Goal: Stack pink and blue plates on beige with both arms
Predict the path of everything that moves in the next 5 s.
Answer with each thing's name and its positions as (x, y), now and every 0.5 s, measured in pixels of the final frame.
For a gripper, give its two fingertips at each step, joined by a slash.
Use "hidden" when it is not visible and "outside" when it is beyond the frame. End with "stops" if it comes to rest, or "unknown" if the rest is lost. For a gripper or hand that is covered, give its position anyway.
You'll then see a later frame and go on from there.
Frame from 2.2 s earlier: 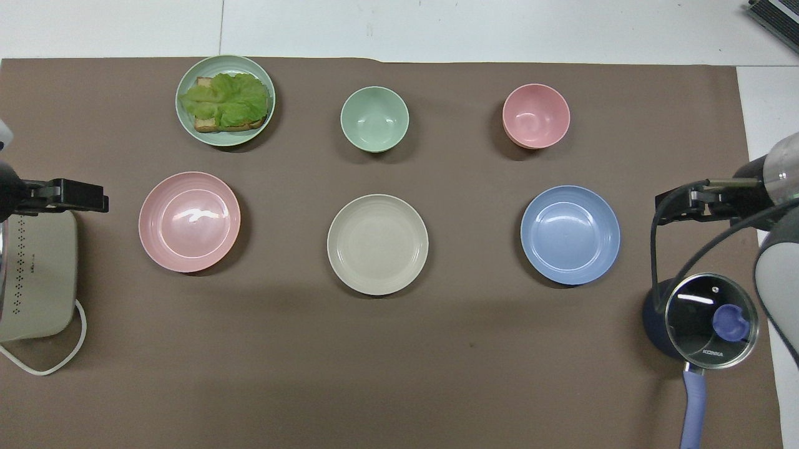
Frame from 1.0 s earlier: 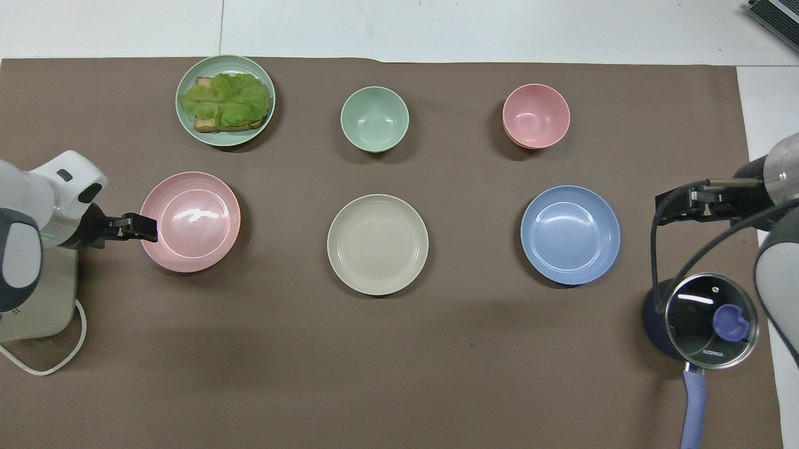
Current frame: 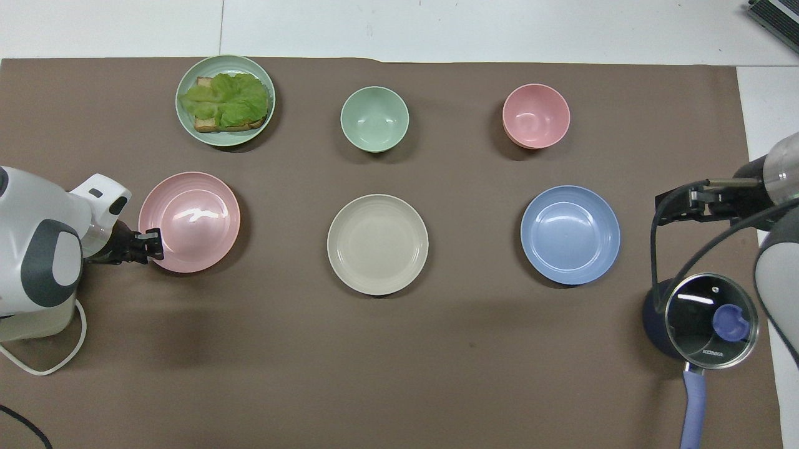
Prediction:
pink plate: (190, 222) (193, 243) (266, 224) (360, 230) (376, 242) stops
robot's left gripper: (159, 253)/(144, 258) (140, 256)/(137, 256) (207, 243)/(204, 244) (318, 249)/(316, 250) (325, 238)/(291, 255) (224, 204)/(176, 221) (124, 196)/(62, 202) (99, 191)/(30, 197) (100, 192)/(31, 197) (88, 192)/(19, 199) (92, 182)/(22, 188)
robot's right gripper: (734, 221)/(663, 217) (734, 221)/(663, 217) (734, 221)/(663, 217) (734, 221)/(663, 217) (734, 221)/(663, 217) (734, 221)/(663, 217) (739, 220)/(668, 216) (743, 191)/(679, 186) (677, 198)/(627, 196) (635, 214)/(591, 211) (634, 226)/(599, 224)

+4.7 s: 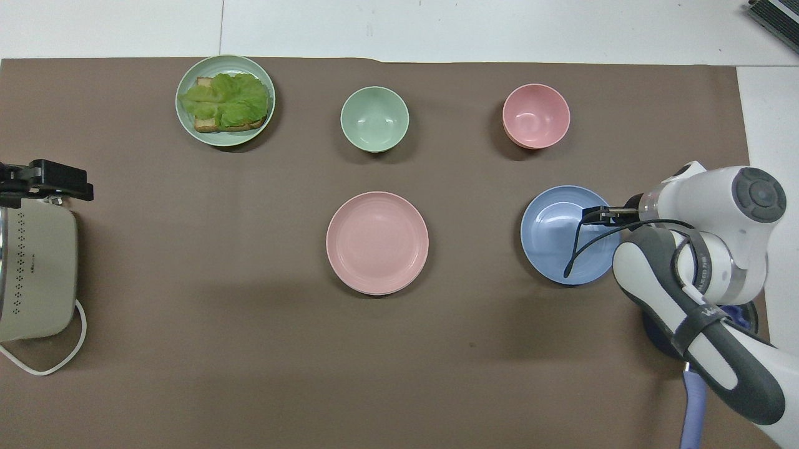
blue plate: (571, 234) (571, 234) (565, 224) (526, 211) (434, 223) (390, 232) (379, 240) stops
robot's left gripper: (84, 191)/(15, 199) (98, 181)/(28, 186) (93, 179)/(23, 185) (76, 178)/(4, 184) (73, 178)/outside (75, 185)/(3, 192) (84, 194)/(14, 201) stops
robot's right gripper: (634, 220)/(591, 218) (625, 227)/(604, 225) (619, 221)/(617, 221) (592, 210)/(590, 210) (492, 223)/(489, 223) (442, 235)/(440, 234) (436, 235)/(429, 234) (459, 232)/(420, 229) (573, 205)/(524, 193) (696, 196)/(635, 181) (742, 200)/(671, 188)

